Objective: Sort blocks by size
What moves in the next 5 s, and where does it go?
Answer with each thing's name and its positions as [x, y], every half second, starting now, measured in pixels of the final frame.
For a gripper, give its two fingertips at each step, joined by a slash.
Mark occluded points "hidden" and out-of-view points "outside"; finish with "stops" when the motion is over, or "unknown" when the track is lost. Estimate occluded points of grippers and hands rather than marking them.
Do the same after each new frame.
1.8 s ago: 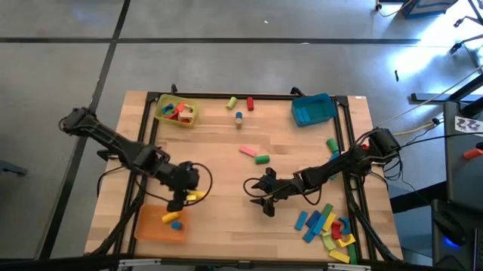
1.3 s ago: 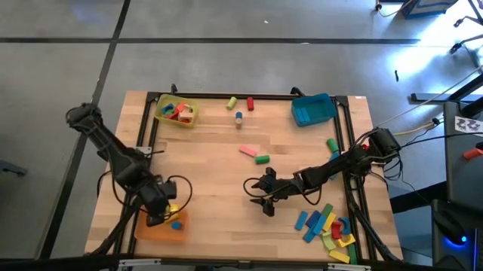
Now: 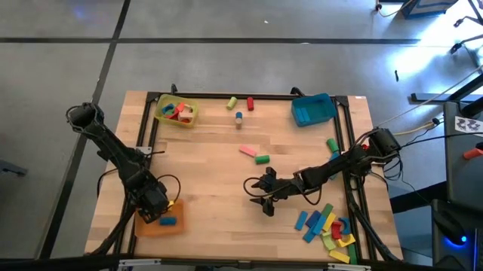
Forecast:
dark green cylinder: [262, 160] [262, 160] [262, 160] [262, 160] [262, 160] [261, 170] [257, 181] [249, 190] [244, 194] stops
robot's left gripper: [140, 207]/[144, 215] [146, 206]/[150, 214] [191, 179]/[192, 188] [201, 168]/[202, 178] [204, 170]/[204, 180] [208, 169]/[208, 179] [220, 171]/[220, 185] [240, 184]/[235, 197] [245, 187]/[240, 199] [245, 192]/[239, 203] [243, 195]/[240, 200]
robot's right gripper: [250, 200]/[252, 188] [250, 200]/[252, 188] [251, 192]/[254, 180] [262, 167]/[265, 155] [261, 167]/[263, 156] [260, 167]/[261, 161] [256, 186]/[257, 179] [245, 194]/[245, 188] [242, 200]/[241, 193] stops

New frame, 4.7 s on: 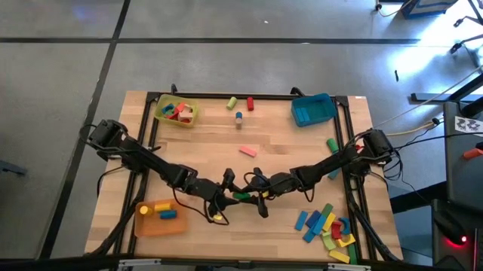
dark green cylinder: [241, 196] [241, 197] [232, 203] [203, 205] [177, 210] [176, 209] hidden hidden [178, 208] stops
robot's left gripper: [244, 193]/[239, 202] [243, 195]/[240, 200] [235, 202]/[232, 207] [205, 200]/[203, 207] [175, 206]/[175, 213] [176, 203]/[177, 210] [177, 201]/[178, 210] [179, 197]/[179, 207] [209, 157]/[212, 168] [234, 133]/[239, 142] [237, 120]/[244, 126]
robot's right gripper: [239, 200]/[238, 193] [239, 202]/[238, 194] [246, 211]/[243, 198] [244, 205]/[243, 191] [243, 202]/[243, 188] [243, 201]/[243, 187] [243, 201]/[243, 187] [244, 201]/[244, 187] [245, 195]/[247, 181] [256, 186]/[260, 173] [258, 186]/[262, 173]

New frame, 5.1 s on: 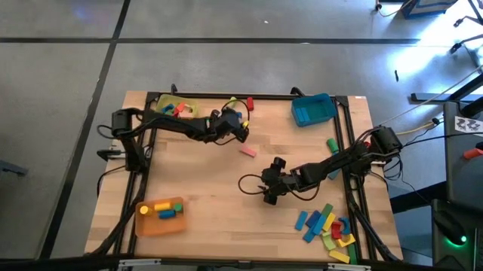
natural wood cylinder: hidden hidden hidden [239, 123] [238, 125] [238, 125] [238, 129] hidden hidden [173, 220] [172, 223]
robot's left gripper: [235, 118]/[243, 124] [235, 116]/[242, 121] [236, 119]/[243, 125] [230, 121]/[232, 130] [230, 125]/[230, 134] [229, 130]/[230, 136] [230, 139]/[231, 144] [218, 166]/[219, 172] [186, 206]/[186, 212] [173, 219]/[173, 225] [175, 219]/[174, 226]

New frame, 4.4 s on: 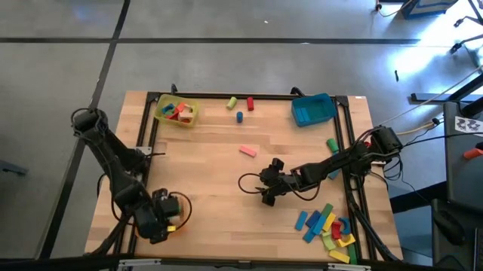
robot's left gripper: [174, 218]/[174, 225] [174, 219]/[174, 226] [174, 217]/[174, 227] [179, 211]/[178, 223] [208, 169]/[210, 181] [223, 126]/[229, 136] [232, 109]/[240, 116] [237, 108]/[244, 114] stops
robot's right gripper: [255, 188]/[259, 175] [256, 188]/[260, 175] [256, 187]/[260, 175] [256, 188]/[260, 175] [256, 186]/[259, 173] [259, 188]/[263, 176] [262, 188]/[267, 175] [266, 184]/[273, 173] stops

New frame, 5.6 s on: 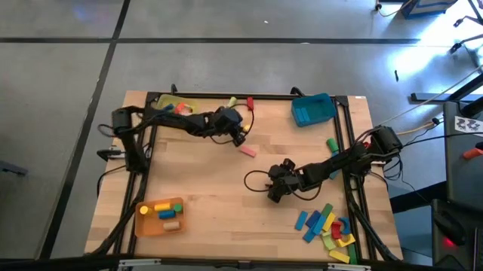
blue cylinder: hidden [224, 154] [202, 176] hidden hidden hidden [168, 220] stops
robot's left gripper: [240, 123]/[243, 127] [234, 146]/[236, 151] [207, 176]/[209, 181] [185, 199]/[187, 205] [171, 216]/[172, 222] [170, 215]/[171, 223] [170, 210]/[172, 221] [192, 180]/[195, 190] [212, 152]/[217, 161] [225, 124]/[231, 131] [229, 112]/[236, 118]
robot's right gripper: [266, 186]/[271, 174] [264, 185]/[270, 174] [254, 187]/[258, 175] [246, 187]/[249, 174] [246, 187]/[249, 173] [246, 187]/[249, 173] [246, 187]/[249, 173] [246, 187]/[249, 173] [250, 181]/[254, 167] [262, 170]/[268, 158] [263, 170]/[269, 158]

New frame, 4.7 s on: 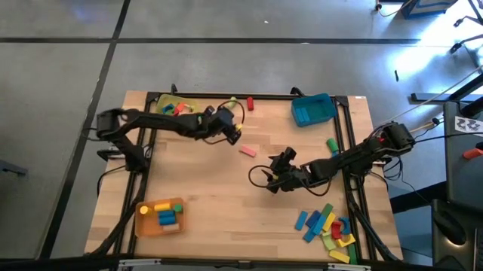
light green cylinder: [232, 102] [232, 102] hidden hidden hidden hidden [211, 170] [184, 210] [169, 213] stops
robot's left gripper: [229, 118]/[235, 125] [228, 108]/[235, 113] [228, 102]/[234, 107] [229, 105]/[232, 108] [231, 110]/[234, 113] [230, 129]/[232, 134] [211, 171]/[211, 178] [180, 208]/[180, 215] [163, 213]/[164, 219] [162, 210]/[164, 218] [166, 209]/[167, 219]

